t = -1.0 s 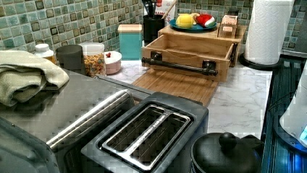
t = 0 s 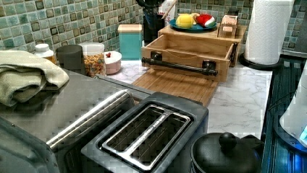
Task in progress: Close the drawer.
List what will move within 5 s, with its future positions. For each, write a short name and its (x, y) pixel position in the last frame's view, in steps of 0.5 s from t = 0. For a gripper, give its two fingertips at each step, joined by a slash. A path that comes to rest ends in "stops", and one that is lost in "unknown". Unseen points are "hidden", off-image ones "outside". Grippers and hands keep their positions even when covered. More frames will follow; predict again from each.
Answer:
wooden drawer with black handle: (189, 56) (189, 56) (189, 56) (189, 56) (189, 55) (189, 55) (193, 51) (197, 46) (200, 43) stops
black robot gripper: (151, 30)/(153, 29) (160, 49)/(162, 49) (168, 64)/(170, 63) (170, 68)/(173, 68) (173, 73)/(176, 73) (176, 77)/(178, 77) (179, 73)/(182, 73) (183, 66)/(185, 66) (187, 59)/(189, 59) stops

